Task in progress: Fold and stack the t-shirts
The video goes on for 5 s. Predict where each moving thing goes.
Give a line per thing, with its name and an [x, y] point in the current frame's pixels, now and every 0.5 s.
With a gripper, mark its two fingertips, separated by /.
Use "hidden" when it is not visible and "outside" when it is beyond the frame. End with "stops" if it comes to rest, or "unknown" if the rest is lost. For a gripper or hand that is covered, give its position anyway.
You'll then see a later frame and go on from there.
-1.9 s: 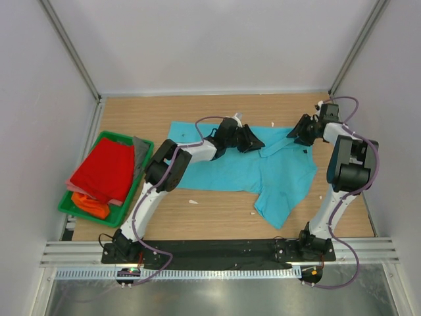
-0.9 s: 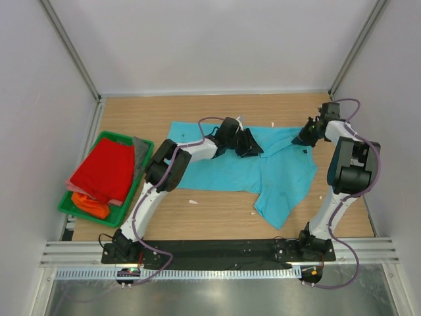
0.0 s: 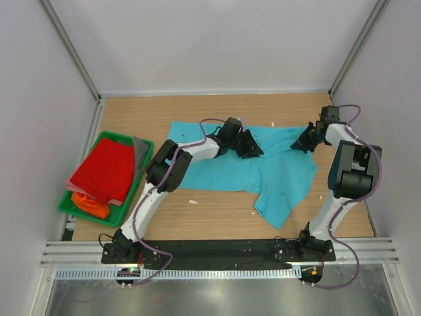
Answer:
turquoise t-shirt: [245, 165] [245, 165] [245, 165] [245, 165] [244, 166] [244, 166] [244, 166] [246, 159] [247, 152] stops
robot's left gripper: [260, 155]/[263, 152] [262, 154]/[264, 153] [263, 155]/[263, 155] [258, 150]/[258, 150] [256, 154]/[258, 152] [228, 133]/[231, 132] [201, 131]/[203, 130] [194, 130]/[196, 129] [194, 126]/[201, 121] [181, 142]/[187, 140] [165, 186]/[171, 183]
robot's right gripper: [292, 147]/[292, 147] [293, 145]/[293, 145] [293, 148]/[293, 148] [294, 158]/[294, 158] [291, 171]/[294, 174] [306, 124]/[313, 130] [303, 132]/[308, 135] [305, 119]/[305, 119] [306, 108]/[315, 114] [319, 132]/[332, 143] [286, 177]/[297, 186]

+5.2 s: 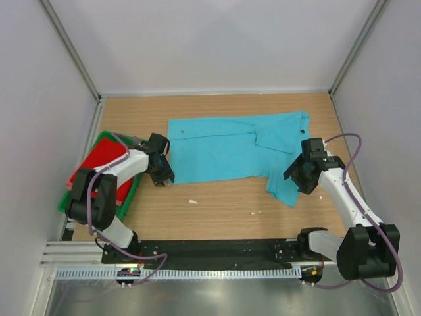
turquoise t-shirt: [247, 152] [247, 152] [247, 154] [248, 157] [248, 162] [246, 156] [244, 150] [243, 147] stops
robot's left gripper: [166, 185]/[172, 181] [170, 181]/[171, 181] [172, 181]/[172, 181] [172, 181]/[172, 181] [168, 185]/[168, 185] [166, 169]/[166, 169] [165, 157]/[165, 157] [167, 154]/[167, 154] [169, 152]/[169, 152] [170, 147]/[170, 147] [165, 147]/[169, 145]
robot's right gripper: [286, 178]/[298, 188] [287, 180]/[299, 191] [295, 190]/[303, 198] [297, 192]/[297, 192] [302, 202]/[302, 202] [306, 171]/[306, 171] [306, 140]/[306, 140] [302, 130]/[302, 130] [302, 125]/[302, 125] [299, 131]/[299, 131] [299, 131]/[303, 135]

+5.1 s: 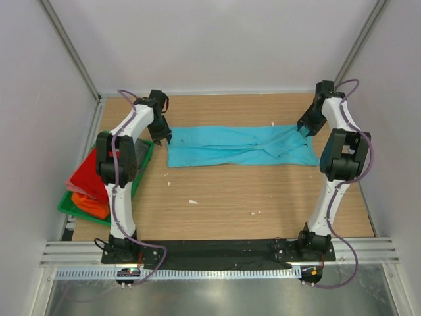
robot's left gripper: [163, 145]/[169, 143] [182, 151]/[186, 150] [183, 162]/[186, 161] [180, 162]/[183, 162] [178, 165]/[182, 164] [188, 161]/[192, 161] [187, 162]/[191, 162] [176, 165]/[180, 165] [173, 169]/[176, 168] [177, 165]/[183, 164] [172, 170]/[177, 170]
robot's right gripper: [299, 130]/[306, 135] [250, 136]/[259, 139] [252, 146]/[255, 147] [253, 146]/[256, 147] [254, 133]/[261, 135] [287, 146]/[294, 153] [305, 158]/[313, 166] [309, 163]/[315, 169] [322, 167]/[323, 167] [309, 154]/[318, 162] [307, 161]/[313, 165]

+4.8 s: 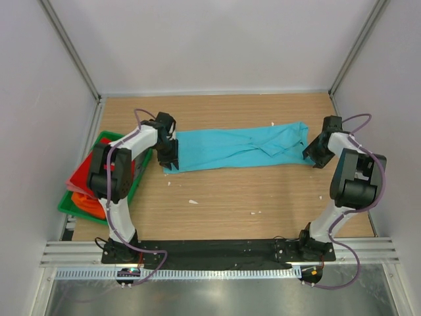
robot's left gripper: [173, 169]/[178, 168] [172, 171]/[176, 170] [173, 172]/[180, 171] [178, 167]/[183, 167] [177, 169]/[182, 169] [175, 173]/[180, 172] [175, 173]/[180, 172] [177, 173]/[181, 173] [194, 161]/[199, 160] [195, 166]/[199, 165] [186, 166]/[191, 165]
robot's right gripper: [305, 158]/[314, 166] [313, 161]/[313, 161] [313, 157]/[321, 162] [264, 153]/[264, 153] [261, 154]/[261, 154] [261, 150]/[261, 150] [258, 145]/[258, 145] [254, 144]/[256, 144] [266, 129]/[275, 134] [257, 145]/[257, 145] [257, 144]/[258, 144]

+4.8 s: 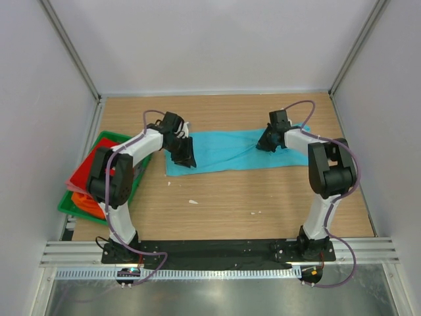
turquoise t-shirt: [241, 149] [237, 154] [233, 159] [232, 169] [234, 174] [233, 173] [233, 170] [237, 173] [241, 177] stops
robot's left gripper: [192, 166]/[196, 166] [182, 164]/[187, 164] [185, 179]/[190, 179] [211, 219]/[217, 220] [224, 188]/[232, 191] [206, 178]/[213, 180] [206, 180]/[214, 182] [210, 196]/[219, 198] [217, 203]/[227, 204] [211, 177]/[221, 177] [196, 181]/[207, 180]
robot's right gripper: [257, 146]/[258, 147] [257, 143]/[258, 144] [254, 143]/[258, 144] [246, 152]/[255, 153] [263, 130]/[280, 137] [260, 128]/[275, 135] [241, 114]/[256, 116] [237, 111]/[253, 113] [238, 105]/[254, 107] [244, 121]/[261, 123] [231, 125]/[247, 125]

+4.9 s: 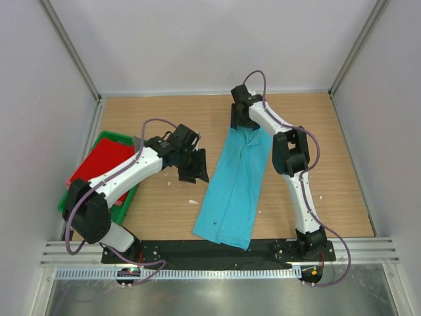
turquoise t-shirt: [239, 178] [235, 177] [233, 177] [232, 175] [227, 166] [225, 162] [225, 162] [225, 162] [225, 162] [225, 166] [226, 150]
robot's left gripper: [198, 182]/[208, 180] [193, 190]/[204, 188] [191, 194]/[202, 191] [186, 201]/[196, 197] [185, 205]/[196, 201] [189, 206]/[198, 204] [191, 217]/[199, 214] [194, 218]/[200, 216] [194, 219]/[198, 217] [196, 223]/[196, 223] [207, 167]/[207, 167]
robot's right gripper: [236, 129]/[251, 129] [216, 118]/[231, 116] [227, 112]/[245, 111] [232, 138]/[248, 138] [218, 124]/[234, 123] [239, 136]/[257, 136] [245, 207]/[257, 212] [242, 214]/[251, 218] [242, 218]/[248, 222] [248, 224]/[248, 224] [246, 191]/[246, 191]

